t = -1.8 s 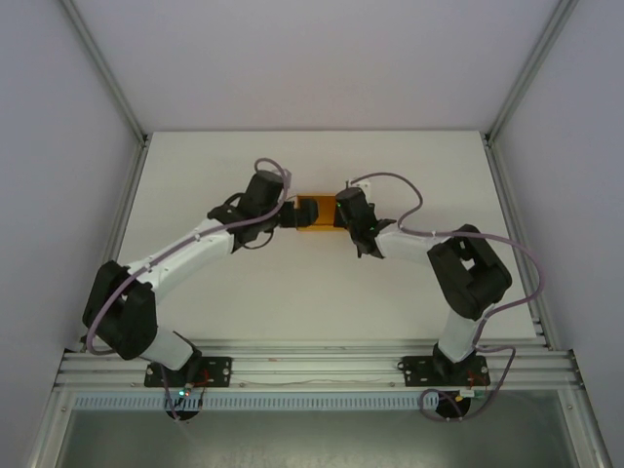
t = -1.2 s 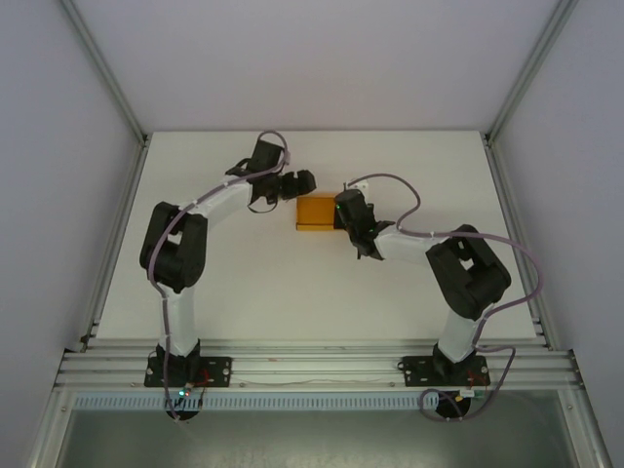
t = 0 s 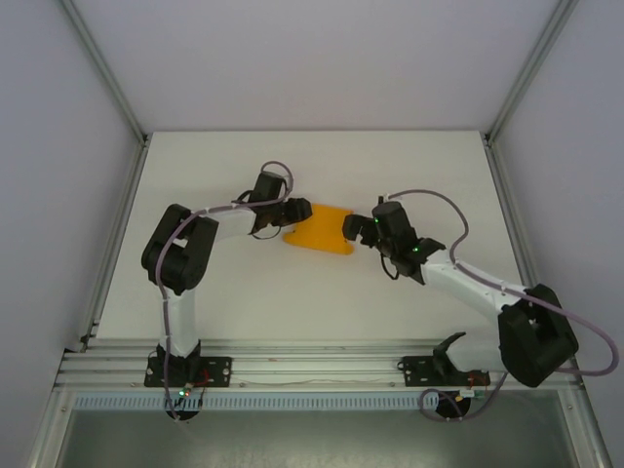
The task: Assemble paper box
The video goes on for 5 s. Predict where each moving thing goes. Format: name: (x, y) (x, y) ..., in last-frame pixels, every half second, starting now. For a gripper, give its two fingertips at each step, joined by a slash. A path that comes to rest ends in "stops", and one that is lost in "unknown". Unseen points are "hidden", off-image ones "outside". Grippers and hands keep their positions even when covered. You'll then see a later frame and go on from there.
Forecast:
orange paper box: (321, 228) (321, 228) (321, 228) (322, 225) (333, 218) (336, 216) (334, 217) (333, 217) (330, 223) (325, 232) (324, 238)
robot's left gripper: (301, 213)/(312, 210) (303, 215)/(309, 213) (300, 215)/(303, 213) (298, 213)/(302, 211) (293, 188)/(316, 202) (307, 209)/(317, 244) (305, 204)/(313, 236) (310, 212)/(313, 228) (305, 222)/(306, 237) (301, 236)/(302, 248) (305, 236)/(306, 248)
robot's right gripper: (344, 225)/(377, 222) (341, 214)/(368, 220) (332, 222)/(354, 231) (326, 216)/(333, 220) (339, 204)/(346, 210) (343, 207)/(349, 218) (342, 209)/(347, 222) (339, 204)/(346, 224) (386, 168)/(409, 186) (366, 202)/(388, 186) (349, 219)/(356, 209)

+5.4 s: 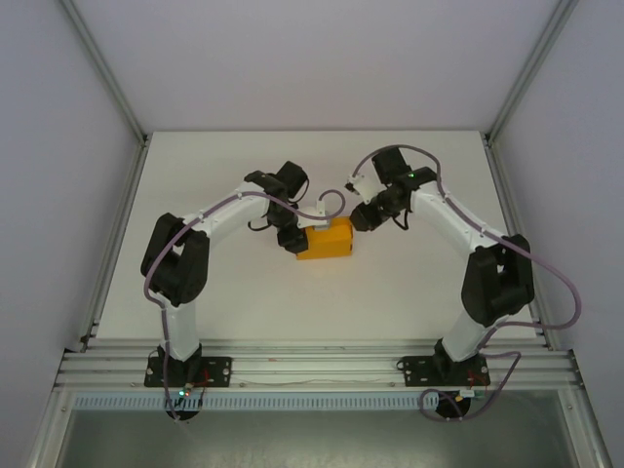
robot's left gripper: (305, 236)/(306, 247) (304, 236)/(305, 248) (304, 235)/(306, 247) (304, 234)/(306, 246) (305, 231)/(308, 245) (306, 217)/(314, 244) (293, 220)/(300, 232) (293, 223)/(294, 224) (294, 223)/(295, 223) (295, 227)/(295, 227) (296, 231)/(297, 231)
robot's right gripper: (349, 221)/(353, 216) (348, 219)/(350, 217) (345, 220)/(345, 220) (345, 219)/(345, 219) (346, 221)/(346, 221) (346, 223)/(346, 223) (344, 226)/(344, 226) (344, 226)/(344, 226) (343, 229)/(343, 229) (343, 231)/(343, 231) (344, 236)/(346, 236)

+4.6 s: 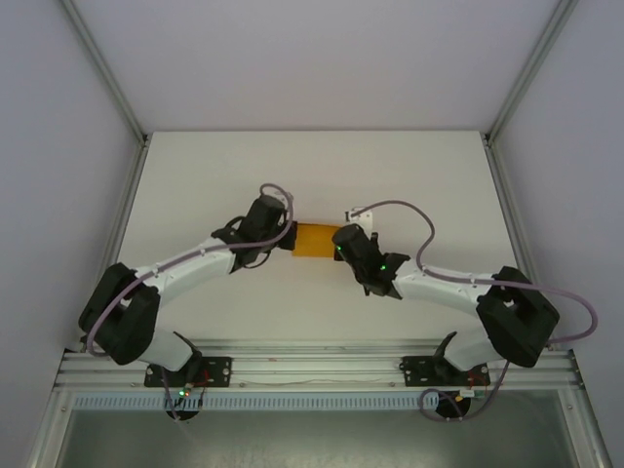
orange paper box: (320, 240) (321, 242) (324, 241) (332, 246) (335, 250) (336, 251) (331, 250) stops
robot's left gripper: (294, 230)/(294, 230) (296, 230)/(297, 230) (294, 229)/(295, 229) (302, 232)/(303, 233) (306, 236)/(307, 236) (307, 237)/(310, 238) (294, 240)/(319, 252) (289, 231)/(311, 233) (300, 242)/(309, 242) (303, 241)/(305, 241) (305, 237)/(306, 237)
robot's right gripper: (344, 232)/(344, 232) (343, 238)/(349, 236) (336, 231)/(356, 226) (333, 246)/(358, 236) (348, 228)/(379, 225) (355, 236)/(384, 238) (354, 238)/(380, 241) (353, 239)/(379, 242) (353, 242)/(373, 245) (354, 237)/(357, 237) (358, 242)/(359, 242)

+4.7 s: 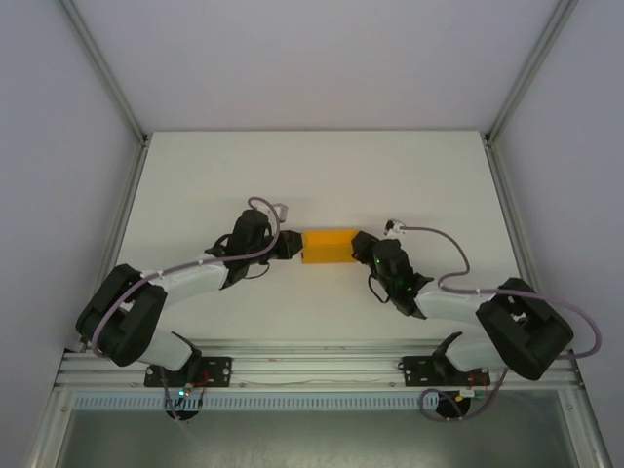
orange paper box: (330, 246) (332, 248) (334, 250) (337, 251) (337, 251) hidden (332, 233) stops
robot's left gripper: (303, 240)/(305, 240) (303, 236)/(309, 236) (284, 216)/(314, 219) (233, 200)/(268, 196) (220, 209)/(256, 205) (215, 208)/(251, 203) (210, 214)/(247, 209) (208, 208)/(243, 201) (176, 216)/(210, 205) (172, 206)/(207, 198) (174, 205)/(210, 199)
robot's right gripper: (354, 237)/(356, 238) (358, 241)/(363, 242) (349, 232)/(382, 228) (333, 258)/(342, 222) (335, 259)/(335, 234) (335, 238)/(334, 223) (328, 239)/(322, 212) (323, 252)/(325, 214) (425, 205)/(464, 203) (422, 216)/(457, 217) (424, 214)/(458, 218)

